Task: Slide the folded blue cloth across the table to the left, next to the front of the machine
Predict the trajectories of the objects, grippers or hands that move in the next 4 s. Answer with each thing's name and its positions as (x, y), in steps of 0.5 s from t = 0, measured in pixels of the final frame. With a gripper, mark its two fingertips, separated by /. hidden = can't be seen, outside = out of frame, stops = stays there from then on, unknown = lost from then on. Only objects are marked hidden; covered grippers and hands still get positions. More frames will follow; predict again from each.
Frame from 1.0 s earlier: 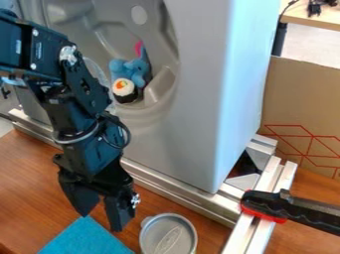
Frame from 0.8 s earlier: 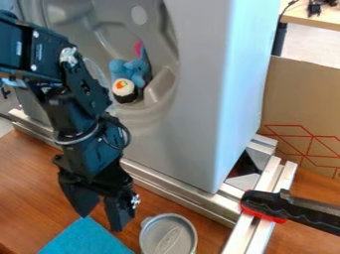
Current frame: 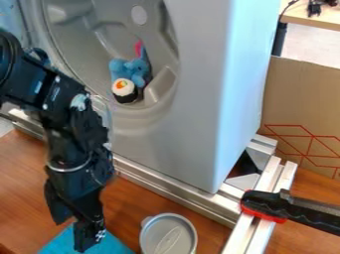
folded blue cloth: (85, 251) (85, 251) (85, 251) (77, 233) (66, 207) (38, 193) (17, 179) stops
black robot gripper: (58, 224)/(80, 252) (65, 241)/(86, 252) (70, 252)/(93, 252) (68, 222)/(89, 244) (59, 195)/(77, 214) (28, 182)/(49, 199) (4, 166)/(26, 181) (23, 181)/(44, 199) (42, 195)/(63, 216)

